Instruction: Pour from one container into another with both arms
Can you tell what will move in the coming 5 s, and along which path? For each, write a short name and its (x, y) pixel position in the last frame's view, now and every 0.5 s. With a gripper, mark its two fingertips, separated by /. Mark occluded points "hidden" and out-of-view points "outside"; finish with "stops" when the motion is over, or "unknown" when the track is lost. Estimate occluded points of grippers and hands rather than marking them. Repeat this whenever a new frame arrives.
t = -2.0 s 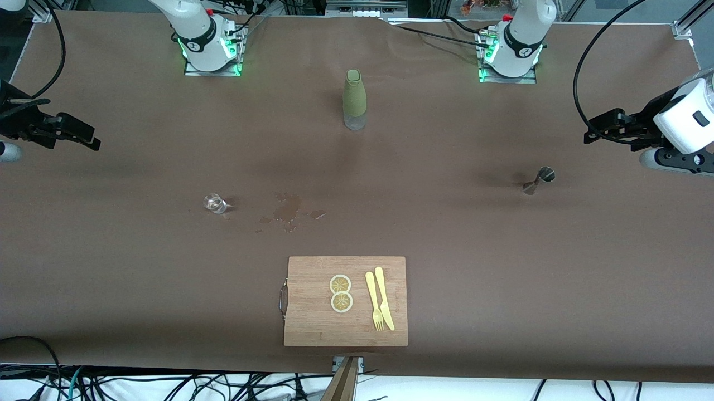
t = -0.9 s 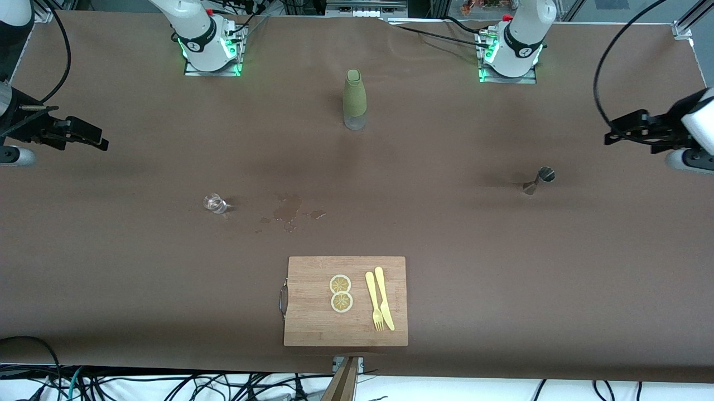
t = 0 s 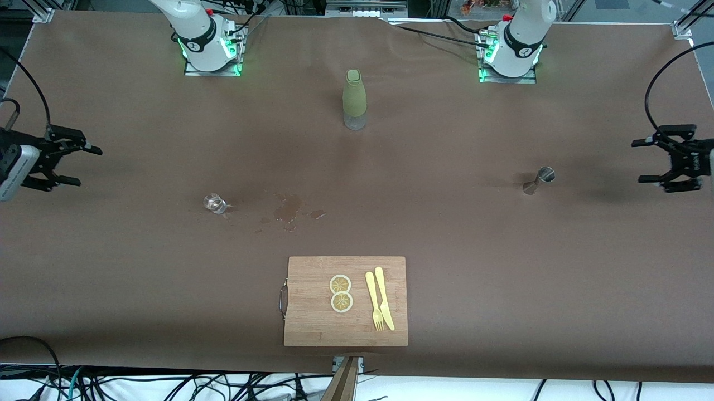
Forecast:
small clear glass cup: (216, 204) (216, 204) (216, 204) (216, 204) (216, 204) (216, 203) (212, 202) (213, 207) (218, 212) (233, 207) (251, 198)
metal jigger: (539, 180) (539, 180) (539, 180) (539, 180) (539, 180) (539, 180) (538, 178) (518, 184) (463, 192) (414, 196) (373, 198)
robot's left gripper: (633, 144)/(640, 176) (597, 157)/(593, 188) (569, 159)/(566, 188) (544, 162)/(542, 189) (534, 164)/(531, 189) (534, 166)/(532, 187) (531, 172)/(531, 179) (523, 179)/(522, 185) (459, 188)/(457, 194) (389, 199)/(388, 205) (338, 193)/(337, 200)
robot's right gripper: (80, 182)/(100, 153) (134, 200)/(141, 169) (177, 209)/(180, 179) (211, 215)/(214, 187) (223, 215)/(225, 187) (229, 210)/(230, 193) (230, 206)/(231, 199) (232, 211)/(232, 206) (238, 216)/(238, 210) (253, 215)/(254, 209) (274, 206)/(275, 200)

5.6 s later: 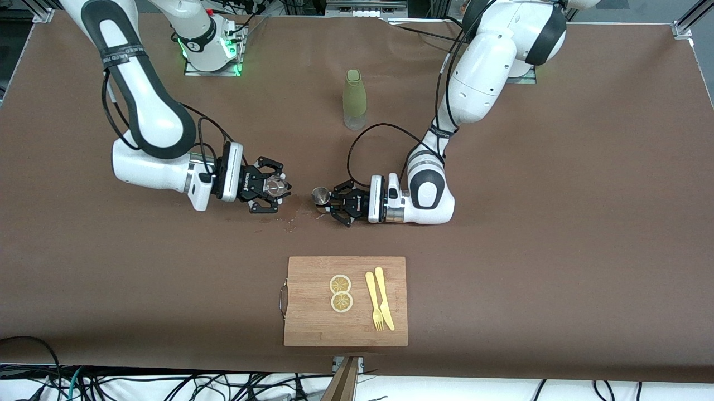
small clear glass cup: (274, 187) (287, 184) (292, 183) (293, 184) (297, 186) (297, 189) (293, 192) (258, 194) (219, 193) (208, 195) (209, 196)
metal jigger: (321, 202) (316, 202) (315, 202) (315, 202) (315, 202) (316, 203) (318, 207) (345, 211) (406, 209) (476, 203) (526, 197)
robot's left gripper: (317, 197)/(316, 204) (310, 199)/(310, 205) (310, 199)/(309, 206) (310, 199)/(309, 206) (310, 200)/(310, 206) (310, 200)/(310, 206) (312, 203)/(312, 210) (337, 210)/(336, 217) (402, 207)/(400, 214) (471, 201)/(470, 207) (522, 195)/(521, 202)
robot's right gripper: (294, 195)/(295, 189) (304, 191)/(305, 185) (307, 193)/(307, 187) (304, 195)/(304, 190) (310, 196)/(310, 191) (310, 198)/(311, 192) (306, 201)/(307, 195) (282, 200)/(283, 194) (236, 200)/(237, 194) (227, 201)/(227, 196) (227, 201)/(227, 196)

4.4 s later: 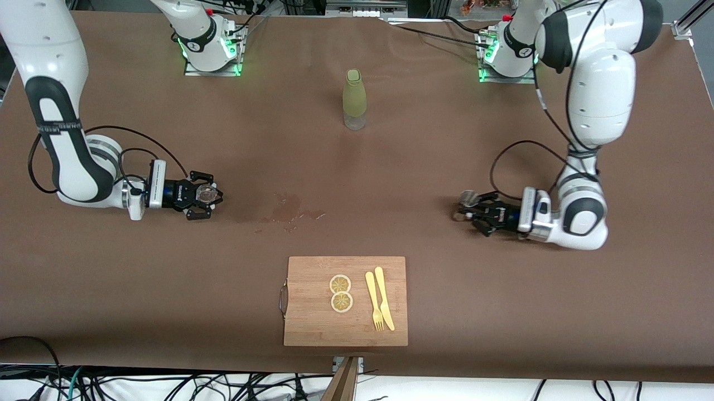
metal jigger: (464, 205) (518, 198) (545, 193) (546, 190) stops
robot's left gripper: (457, 203)/(456, 209) (513, 197)/(513, 203) (538, 191)/(538, 198) (538, 188)/(538, 194) (555, 176)/(554, 200) (590, 169)/(584, 199) (617, 161)/(615, 192) (607, 164)/(621, 195) (624, 177)/(658, 201) (604, 144)/(647, 154) (600, 129)/(644, 134)
robot's right gripper: (227, 200)/(227, 195) (230, 201)/(231, 196) (225, 201)/(225, 196) (224, 205)/(225, 197) (202, 210)/(204, 184) (169, 210)/(172, 182) (146, 206)/(152, 176) (121, 190)/(136, 165) (101, 174)/(129, 158) (88, 168)/(123, 160) (87, 153)/(125, 152)

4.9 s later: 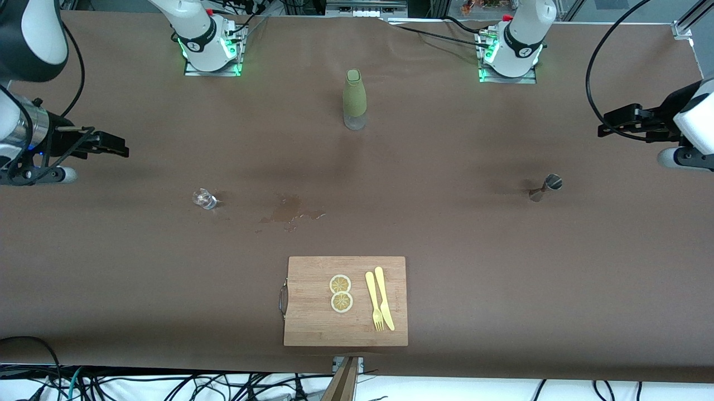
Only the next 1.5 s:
robot's right gripper: (87, 156)/(125, 154) (59, 151)/(100, 153) (54, 144)/(95, 149) unknown

